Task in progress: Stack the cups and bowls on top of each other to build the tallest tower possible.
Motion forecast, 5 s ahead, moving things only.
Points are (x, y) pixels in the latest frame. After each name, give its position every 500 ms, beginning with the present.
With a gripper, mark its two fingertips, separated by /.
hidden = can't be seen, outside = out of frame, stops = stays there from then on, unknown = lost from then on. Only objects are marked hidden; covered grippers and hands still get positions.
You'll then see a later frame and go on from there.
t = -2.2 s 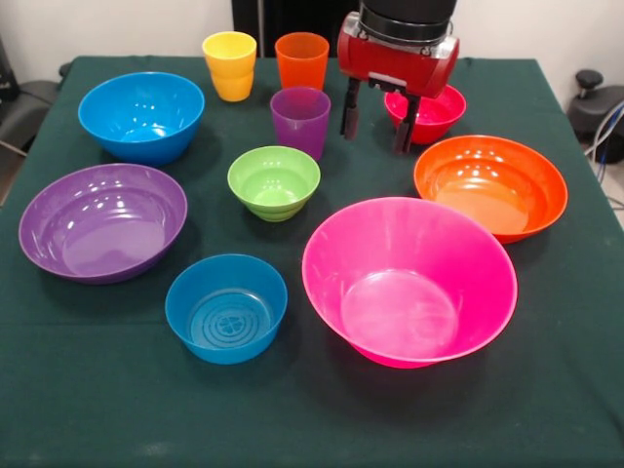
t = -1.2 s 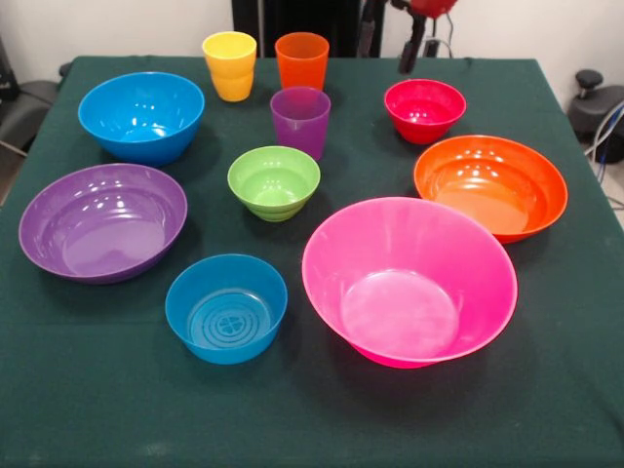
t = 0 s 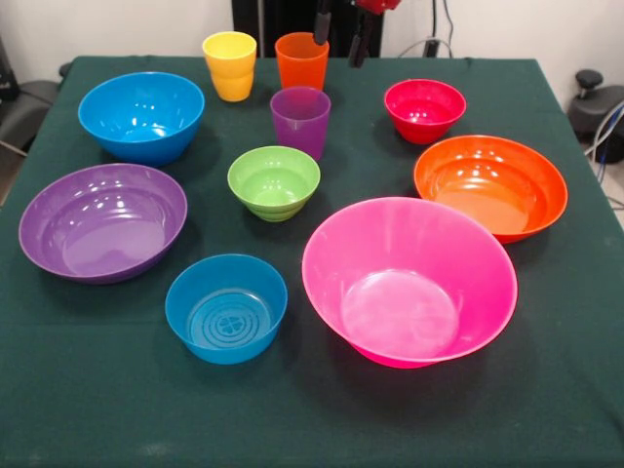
red robot gripper: (320, 44)/(355, 66) (314, 50)/(349, 74) (300, 55)/(335, 80) (278, 57)/(310, 82) (265, 60)/(298, 84) (266, 71)/(299, 95) (268, 91)/(303, 115) (281, 105)/(321, 130) (282, 125)/(330, 144) (272, 150)/(327, 161) (255, 154)/(309, 162)

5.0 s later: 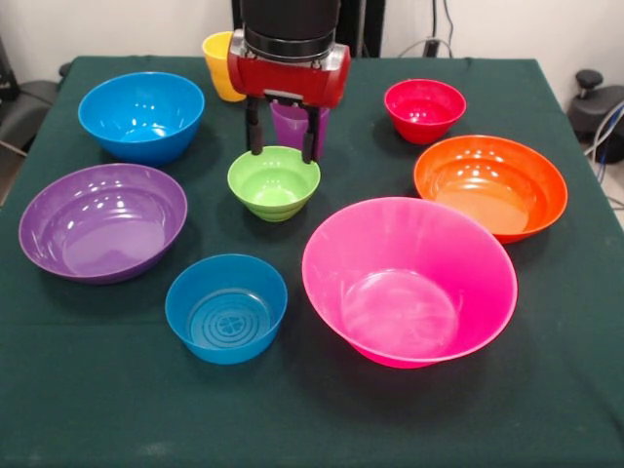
red robot gripper: (255, 154)/(309, 162) (275, 145)/(329, 151) (289, 136)/(341, 142) (296, 130)/(347, 136) (308, 125)/(359, 129) (319, 118)/(371, 124) (350, 93)/(395, 109) (330, 90)/(369, 110) (307, 82)/(344, 105) (356, 65)/(388, 91) (364, 60)/(385, 86)

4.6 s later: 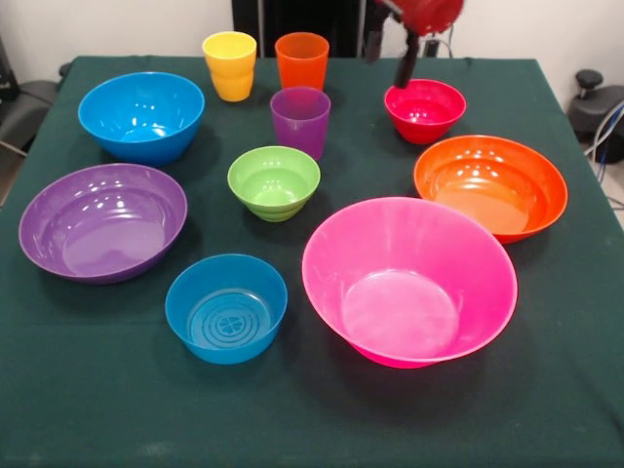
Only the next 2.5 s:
red robot gripper: (370, 61)/(400, 88) (363, 59)/(381, 86) (288, 80)/(316, 105) (265, 78)/(305, 125) (325, 118)/(371, 134) (334, 131)/(383, 140)

